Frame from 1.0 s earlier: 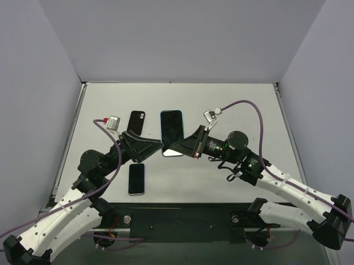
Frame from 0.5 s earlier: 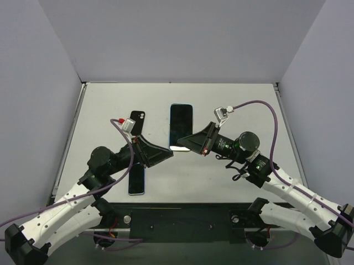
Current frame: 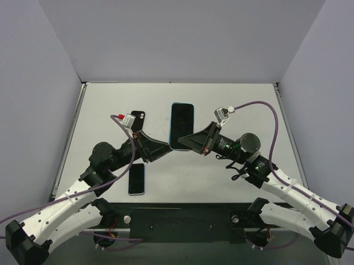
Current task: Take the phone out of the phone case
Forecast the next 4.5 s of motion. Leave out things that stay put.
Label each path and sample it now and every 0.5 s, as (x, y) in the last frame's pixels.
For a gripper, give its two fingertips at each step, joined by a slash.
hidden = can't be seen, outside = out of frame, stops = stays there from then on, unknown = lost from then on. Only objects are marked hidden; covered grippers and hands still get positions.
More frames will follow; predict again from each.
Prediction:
light blue phone case: (182, 126) (170, 119) (165, 127) (162, 127) stops
black smartphone: (182, 126) (183, 138) (191, 149) (192, 152) (189, 154) (178, 163) (165, 174) stops
robot's left gripper: (173, 145)/(174, 146) (164, 133)/(164, 133) (160, 140)/(160, 140) (156, 129)/(157, 129) (154, 133)/(156, 132) (143, 133)/(152, 128) (137, 144)/(146, 139) (136, 147)/(144, 143) (133, 144)/(141, 140) (108, 128)/(120, 127)
robot's right gripper: (178, 140)/(178, 140) (180, 151)/(180, 151) (190, 164)/(191, 164) (189, 165)/(191, 165) (187, 165)/(188, 165) (179, 170)/(180, 171) (162, 186)/(163, 186) (155, 183)/(161, 186) (173, 172)/(190, 175) (240, 139)/(262, 144)

